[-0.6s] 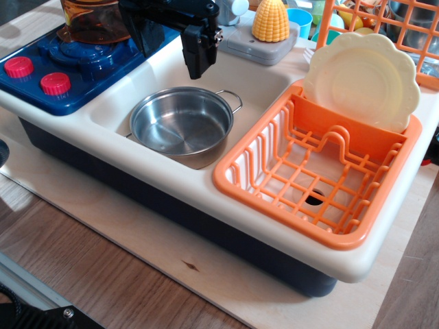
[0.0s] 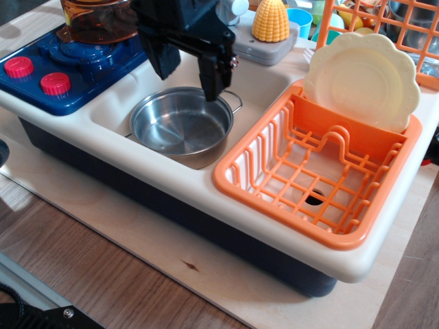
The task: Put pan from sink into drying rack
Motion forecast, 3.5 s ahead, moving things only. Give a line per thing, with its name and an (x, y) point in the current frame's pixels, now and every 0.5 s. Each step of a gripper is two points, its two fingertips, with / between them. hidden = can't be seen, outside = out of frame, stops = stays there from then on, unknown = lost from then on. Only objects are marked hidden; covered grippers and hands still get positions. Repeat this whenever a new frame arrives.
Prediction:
small steel pan: (182, 125) (182, 126) (182, 127) (181, 126) (182, 125) (193, 113) (258, 90) (332, 108)
black robot gripper: (164, 80)/(211, 101) (175, 102)/(221, 120) (186, 125)/(230, 140) (203, 138)/(232, 146) (216, 135)/(228, 138) (222, 101)/(233, 105) (291, 48)/(303, 51) (366, 68)/(381, 71)

